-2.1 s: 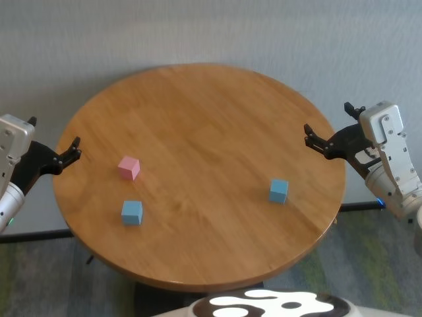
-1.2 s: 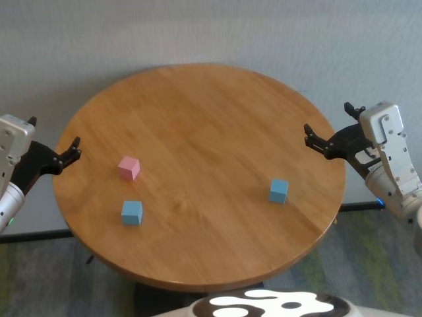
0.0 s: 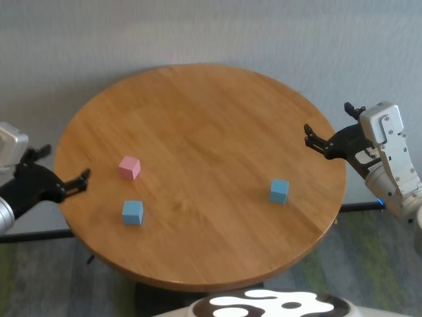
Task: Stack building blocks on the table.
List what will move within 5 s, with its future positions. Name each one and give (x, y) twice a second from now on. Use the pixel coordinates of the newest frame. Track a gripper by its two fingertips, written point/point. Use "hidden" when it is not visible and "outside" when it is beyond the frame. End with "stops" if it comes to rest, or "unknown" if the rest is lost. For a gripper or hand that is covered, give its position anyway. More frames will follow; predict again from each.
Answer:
left gripper: (49, 147)/(88, 170) (84, 174)/(116, 199) (109, 196)/(136, 221) (97, 194)/(128, 214) (92, 192)/(128, 205) (102, 195)/(137, 211) (111, 199)/(146, 217) (113, 197)/(148, 214) (113, 195)/(149, 211) stops

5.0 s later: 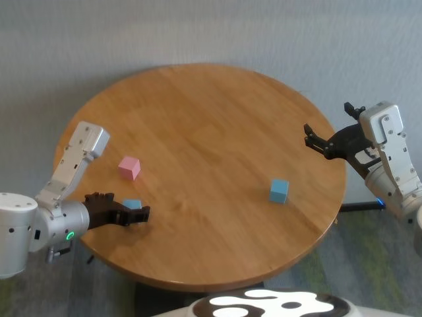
blue cube: (132, 211) (132, 211) (132, 211) (131, 211) (129, 208) (130, 207) (138, 200) (157, 194) (176, 189) (192, 185) (195, 187)
left gripper: (113, 196)/(149, 209) (114, 199)/(150, 213) (115, 200)/(150, 215) (119, 200)/(146, 212) (121, 201)/(141, 210) (123, 200)/(142, 208) (132, 192)/(150, 202) (152, 185)/(169, 197) (172, 179)/(187, 192) (188, 174)/(203, 188) (191, 177)/(206, 191)

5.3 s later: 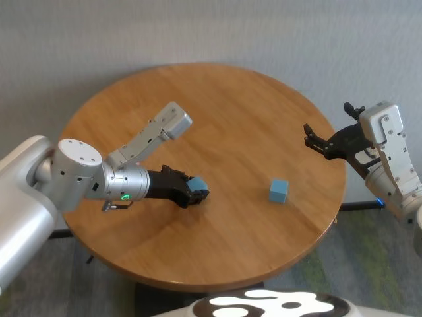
left gripper: (193, 178)/(208, 192) (195, 181)/(210, 195) (197, 183)/(212, 198) (196, 179)/(214, 198) (193, 160)/(215, 184) (171, 126)/(202, 147) (142, 110)/(177, 131) (110, 105)/(147, 123) stops
right gripper: (306, 125)/(346, 104) (306, 125)/(346, 104) (306, 125)/(346, 104) (306, 125)/(346, 104) (306, 125)/(346, 104) (306, 125)/(346, 104) (306, 125)/(346, 104) (306, 125)/(346, 104) (304, 128)/(344, 105) (290, 148)/(327, 124) (278, 171)/(310, 146)

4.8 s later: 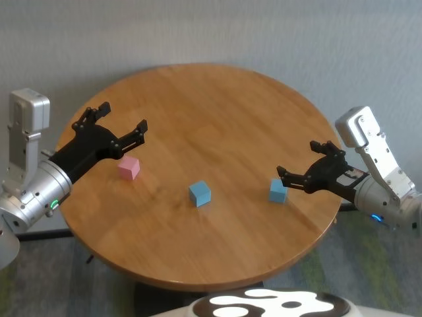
right gripper: (278, 168)/(311, 143) (278, 176)/(308, 149) (278, 184)/(305, 156) (277, 192)/(300, 161) (267, 195)/(290, 165) (261, 198)/(283, 169) (261, 198)/(283, 169) (261, 196)/(283, 167) (263, 193)/(280, 170) (265, 190)/(278, 173) (266, 188)/(276, 175)

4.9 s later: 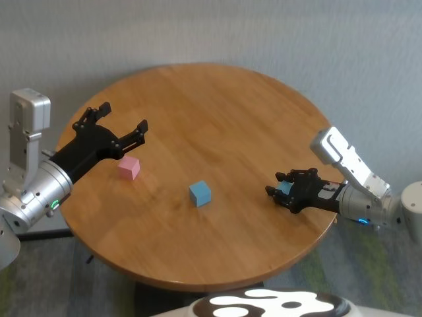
blue cube: (284, 191) (284, 190) (284, 188) (268, 182) (237, 180) (207, 181) (198, 179) (196, 179) (198, 180) stops
right gripper: (266, 188)/(276, 175) (266, 187)/(276, 174) (266, 185)/(276, 171) (249, 180)/(259, 165) (217, 178)/(227, 162) (187, 179)/(196, 162) (178, 178)/(187, 161) (177, 177)/(186, 161) (179, 178)/(189, 162) stops

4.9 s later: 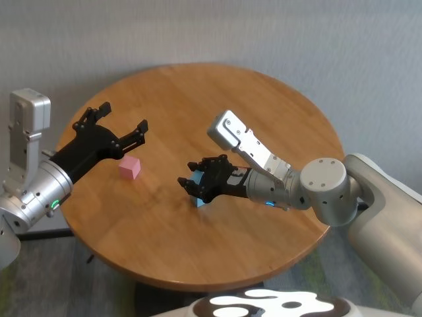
right gripper: (178, 180)/(188, 164) (178, 180)/(188, 164) (175, 184)/(191, 160) (176, 177)/(196, 146) (186, 159)/(212, 124) (211, 128)/(242, 96) (228, 112)/(264, 83) (232, 108)/(270, 82) (234, 107)/(273, 82) (237, 109)/(275, 84) (239, 111)/(278, 86)

